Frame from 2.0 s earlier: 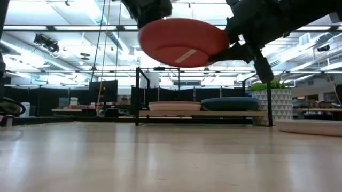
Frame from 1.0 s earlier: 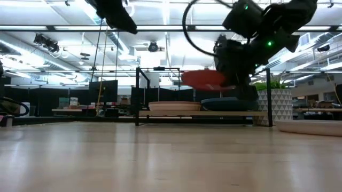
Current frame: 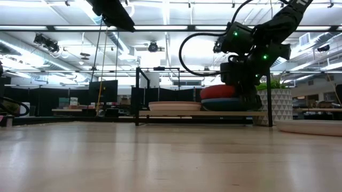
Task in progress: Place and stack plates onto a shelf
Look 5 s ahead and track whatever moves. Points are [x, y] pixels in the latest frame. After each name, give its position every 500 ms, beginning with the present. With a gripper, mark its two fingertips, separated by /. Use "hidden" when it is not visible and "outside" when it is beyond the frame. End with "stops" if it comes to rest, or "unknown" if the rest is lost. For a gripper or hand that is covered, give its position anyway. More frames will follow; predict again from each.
red plate: [228, 94] [229, 96] [230, 98] stops
robot's left gripper: [135, 31]/[134, 26] [134, 32]/[133, 27] [134, 32]/[133, 28] [134, 32]/[133, 28] [134, 33]/[133, 28] [131, 36]/[131, 32] [125, 47]/[122, 42] [55, 83]/[45, 70] [16, 122]/outside [7, 128]/outside outside
robot's right gripper: [234, 99]/[233, 94] [227, 94]/[225, 85] [221, 79]/[222, 73] [225, 92]/[225, 85] [222, 83]/[224, 78] [222, 91]/[223, 86] [223, 83]/[221, 82] [217, 71]/[215, 70] [209, 73]/[206, 71] [205, 77]/[203, 75] [206, 76]/[203, 75]

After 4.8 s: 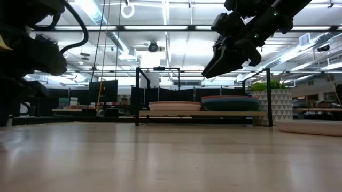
bright pink plate: hidden [8, 123] [119, 72] [147, 55] [145, 54] [155, 47] [165, 39] [178, 42] [199, 58] [217, 80] [227, 90]
robot's left gripper: outside [20, 114]/[19, 114] [120, 87]/[121, 87] [132, 80]/[132, 79] [132, 79]/[132, 79] [144, 70]/[144, 69] [153, 63]/[154, 59] [149, 56]/[151, 45] [144, 37]/[145, 29] [139, 40]/[139, 33] [137, 43]/[137, 36]
robot's right gripper: [206, 76]/[203, 75] [204, 74]/[201, 73] [210, 73]/[205, 69] [202, 59]/[196, 47] [193, 54]/[188, 40] [186, 52]/[182, 40] [186, 52]/[185, 48] [196, 54]/[195, 50] [212, 65]/[211, 62] [223, 88]/[223, 86] [230, 97]/[230, 92]

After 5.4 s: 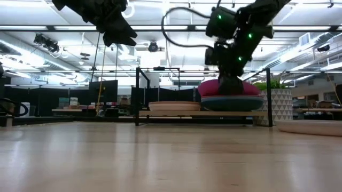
bright pink plate: [229, 90] [231, 92] [232, 96] stops
peach plate: [317, 127] [317, 127] [317, 127] [317, 127] [317, 127] [317, 127] [317, 127] [317, 127] [317, 127] [317, 127] [292, 116]
robot's left gripper: [136, 44]/[137, 37] [134, 46]/[134, 38] [134, 45]/[134, 38] [134, 46]/[134, 38] [136, 40]/[134, 34] [137, 32]/[132, 25] [138, 26]/[132, 18] [129, 29]/[120, 19] [130, 33]/[119, 24] [130, 38]/[120, 28] [133, 39]/[119, 31]
robot's right gripper: [217, 96]/[218, 88] [212, 93]/[212, 85] [215, 84]/[216, 77] [218, 92]/[219, 86] [229, 84]/[228, 83] [260, 81]/[258, 83] [307, 112]/[304, 111] [325, 118]/[325, 115] [336, 128]/[335, 126] [340, 131]/[339, 130] [306, 111]/[306, 111]

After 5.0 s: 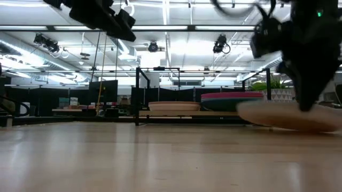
peach plate: [292, 116] [267, 101] [242, 86] [225, 73] [207, 60] [190, 55] [182, 60] [181, 79] [174, 94] [174, 97] [174, 100]
robot's left gripper: [133, 39]/[119, 31] [160, 58]/[148, 68] [184, 49]/[175, 64] [189, 56]/[180, 70] [181, 68]/[179, 71] [179, 62]/[178, 64] [177, 62]/[177, 64] [182, 82]/[182, 84] [179, 95]/[180, 100] [180, 85]/[182, 88] [184, 88]/[184, 90]
robot's right gripper: [306, 111]/[306, 111] [278, 76]/[278, 77] [266, 63]/[265, 63] [243, 37]/[242, 38] [240, 31]/[237, 34] [249, 27]/[247, 32] [241, 40]/[241, 42] [247, 46]/[247, 47] [249, 45]/[248, 46] [251, 46]/[251, 47] [264, 52]/[262, 54]

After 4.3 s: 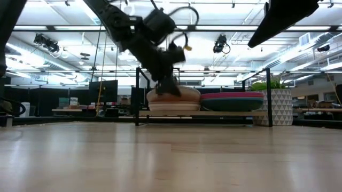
peach plate: [174, 96] [174, 99] [174, 102] stops
pale green plate: hidden hidden hidden hidden hidden hidden [324, 80] [306, 67] [289, 54] [242, 51] [208, 56]
robot's left gripper: [178, 89]/[180, 96] [178, 92]/[180, 96] [188, 78]/[185, 79] [160, 87]/[146, 88] [169, 70]/[155, 71] [199, 78]/[180, 93] [236, 64]/[222, 93] [246, 49]/[234, 76] [235, 72]/[231, 77] [200, 56]/[196, 60] [188, 64]/[187, 66]
robot's right gripper: [251, 46]/[250, 47] [251, 46]/[251, 47] [329, 61]/[320, 66] outside outside outside [310, 117]/[310, 117] [274, 101]/[274, 102] [267, 97]/[266, 100] [254, 72]/[253, 78] [239, 52]/[238, 54]

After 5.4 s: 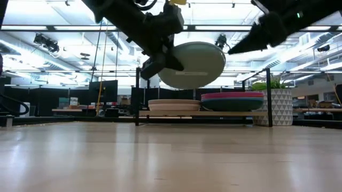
pale green plate: [191, 65] [188, 58] [181, 72] [178, 84] [176, 95] [174, 101] stops
robot's left gripper: [184, 66]/[183, 68] [184, 57]/[185, 59] [179, 69]/[180, 71] [175, 81]/[176, 85] [184, 81]/[188, 85] [189, 59]/[190, 58] [158, 47]/[157, 44] [132, 44]/[131, 42] [114, 49]/[112, 47] [110, 44]/[108, 42] [108, 40]/[106, 37]
robot's right gripper: [228, 53]/[228, 52] [236, 68]/[236, 68] [236, 70]/[236, 69] [237, 71]/[237, 71] [238, 73]/[238, 73] [244, 84]/[244, 83] [251, 63]/[250, 65] [253, 53]/[252, 56] [263, 61]/[263, 64] stops

